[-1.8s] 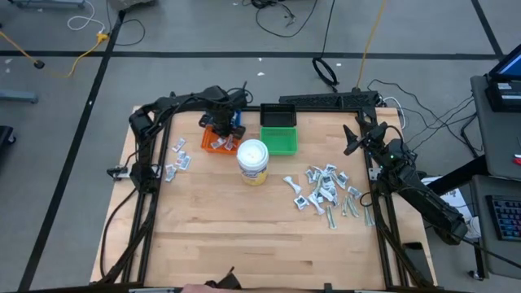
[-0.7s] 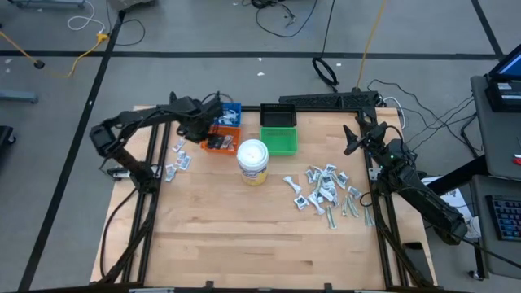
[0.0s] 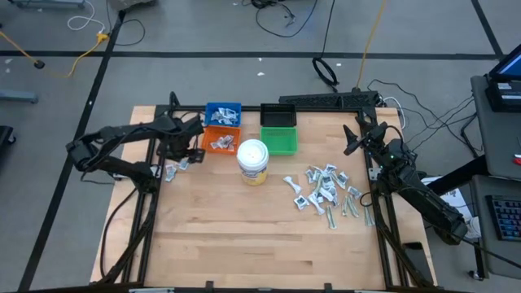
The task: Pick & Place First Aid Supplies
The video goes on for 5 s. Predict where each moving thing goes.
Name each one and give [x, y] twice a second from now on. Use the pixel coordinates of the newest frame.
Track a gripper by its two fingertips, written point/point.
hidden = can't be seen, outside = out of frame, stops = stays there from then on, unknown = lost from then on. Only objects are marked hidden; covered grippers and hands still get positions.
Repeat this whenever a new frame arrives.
small white sachet: [185, 163] [185, 163] [183, 163] [189, 156] [201, 142] [217, 134] [223, 139] stops
robot's left gripper: [180, 162]/[191, 164] [181, 167]/[192, 166] [184, 167]/[187, 167] [182, 163]/[182, 163] [200, 144]/[200, 144] [216, 134]/[216, 134] [221, 136]/[222, 136] [218, 135]/[221, 136] [200, 142]/[201, 142] [182, 153]/[184, 153] [183, 158]/[188, 158]

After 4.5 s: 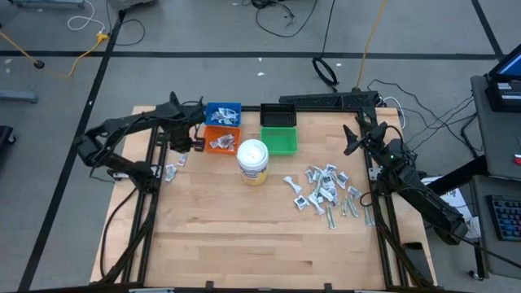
small white sachet: [182, 159] [182, 159] [182, 159] [181, 158] [182, 150] [188, 143] [200, 142] [211, 140] [221, 139] stops
robot's left gripper: [182, 153]/[184, 153] [183, 158]/[188, 158] [186, 159]/[186, 159] [184, 158]/[184, 158] [184, 150]/[184, 150] [192, 142]/[192, 142] [210, 133]/[210, 133] [219, 133]/[219, 133] [220, 133]/[223, 135] [205, 132]/[213, 134] [185, 137]/[193, 137]

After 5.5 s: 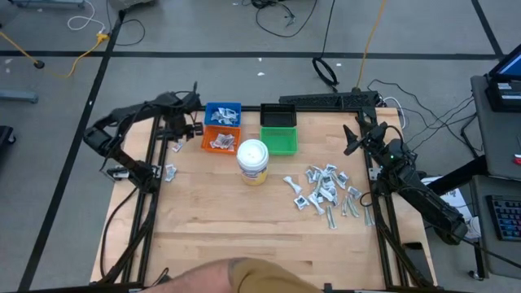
small white sachet: [178, 145] [178, 145] [179, 144] [178, 143] [177, 142] [195, 142] [214, 142] [226, 143] stops
robot's left gripper: [178, 142]/[187, 141] [176, 145]/[185, 143] [180, 146]/[184, 145] [184, 146]/[184, 146] [180, 142]/[180, 142] [196, 133]/[196, 133] [219, 135]/[219, 135] [226, 139]/[227, 140] [216, 132]/[225, 137] [197, 147]/[207, 152] [175, 163]/[185, 167]

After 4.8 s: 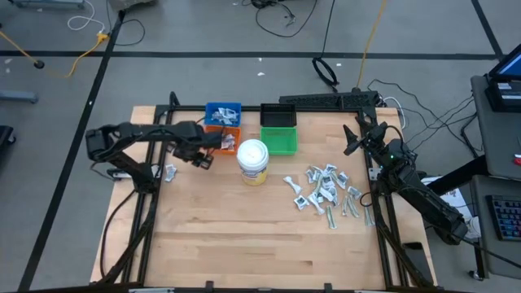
small white sachet: [171, 174] [171, 174] [171, 174] [171, 174] [171, 169] [182, 155] hidden [222, 142] [225, 142] [225, 142] hidden
robot's left gripper: [183, 158]/[192, 162] [170, 166]/[179, 169] [167, 168]/[175, 170] [172, 169]/[173, 170] [172, 164]/[173, 164] [183, 153]/[183, 153] [211, 137]/[211, 138] [225, 139]/[225, 139] [230, 137]/[231, 140] [214, 138]/[223, 143] [196, 164]/[204, 169]

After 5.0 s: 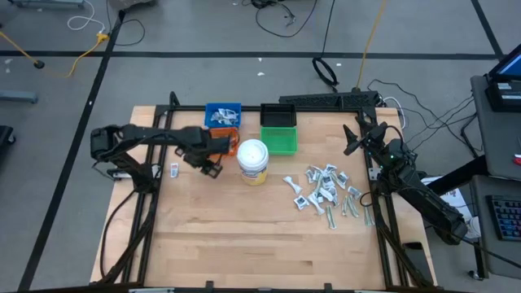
small white sachet: [174, 170] hidden hidden hidden hidden hidden hidden hidden [222, 144] stops
robot's left gripper: [196, 164]/[204, 169] [176, 174]/[183, 177] [175, 172]/[181, 174] [177, 173]/[178, 173] [179, 167]/[179, 167] [184, 148]/[185, 148] [208, 141]/[208, 141] [221, 142]/[221, 143] [224, 126]/[229, 141] [214, 116]/[223, 129] [201, 129]/[210, 141]

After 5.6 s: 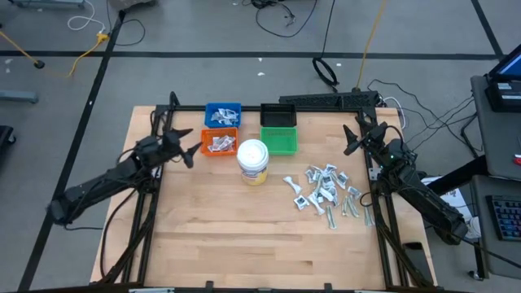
robot's right gripper: [344, 126]/[355, 120] [344, 126]/[355, 120] [344, 126]/[355, 120] [344, 126]/[355, 120] [347, 124]/[357, 120] [341, 136]/[352, 134] [336, 143]/[348, 143] [328, 145]/[338, 138] [319, 161]/[326, 151] [313, 167]/[320, 157] [311, 166]/[315, 160]

